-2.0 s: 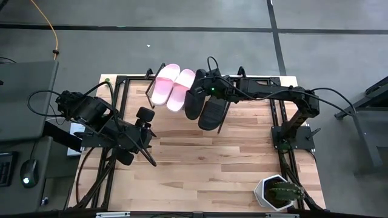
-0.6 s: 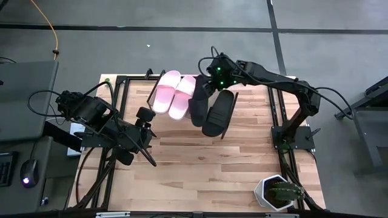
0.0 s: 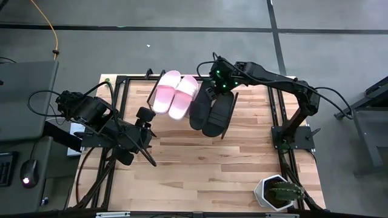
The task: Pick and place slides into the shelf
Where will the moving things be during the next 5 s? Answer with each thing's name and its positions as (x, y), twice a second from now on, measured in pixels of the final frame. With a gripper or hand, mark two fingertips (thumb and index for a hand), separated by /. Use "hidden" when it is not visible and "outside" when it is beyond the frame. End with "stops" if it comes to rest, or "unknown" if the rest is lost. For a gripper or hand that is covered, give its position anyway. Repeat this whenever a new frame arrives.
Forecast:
robot's left gripper: (155, 137)/(151, 145) (155, 137)/(151, 145) (155, 137)/(151, 145) (156, 135)/(152, 144) (141, 106)/(140, 116) (122, 89)/(122, 98) (132, 92)/(134, 101) (138, 92)/(141, 99) (150, 93)/(151, 100) (151, 99)/(153, 106) (153, 106)/(154, 112)
robot's right gripper: (206, 96)/(212, 93) (214, 98)/(219, 94) (218, 96)/(225, 93) (208, 102)/(213, 98) (202, 94)/(205, 87) (236, 86)/(236, 77) (263, 90)/(262, 80) (264, 96)/(265, 87) (262, 102)/(262, 93) (267, 110)/(266, 102) (255, 115)/(254, 107)

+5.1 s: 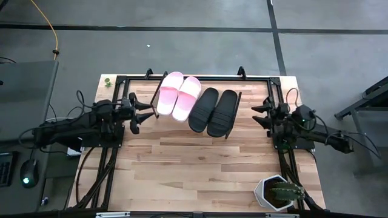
robot's left gripper: (154, 107)/(154, 113) (157, 115)/(157, 121) (157, 119)/(158, 125) (158, 123)/(158, 125) stops
robot's right gripper: (252, 116)/(251, 108) (249, 118)/(248, 111) (245, 121)/(244, 114) (244, 119)/(244, 112) (244, 116)/(244, 116) stops

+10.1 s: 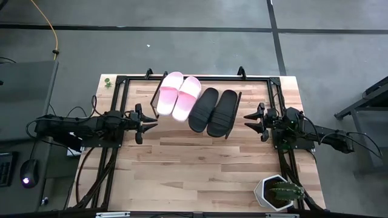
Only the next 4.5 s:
human hand: outside outside outside outside outside outside outside outside (0, 193)/(4, 176) (5, 184)/(16, 168)

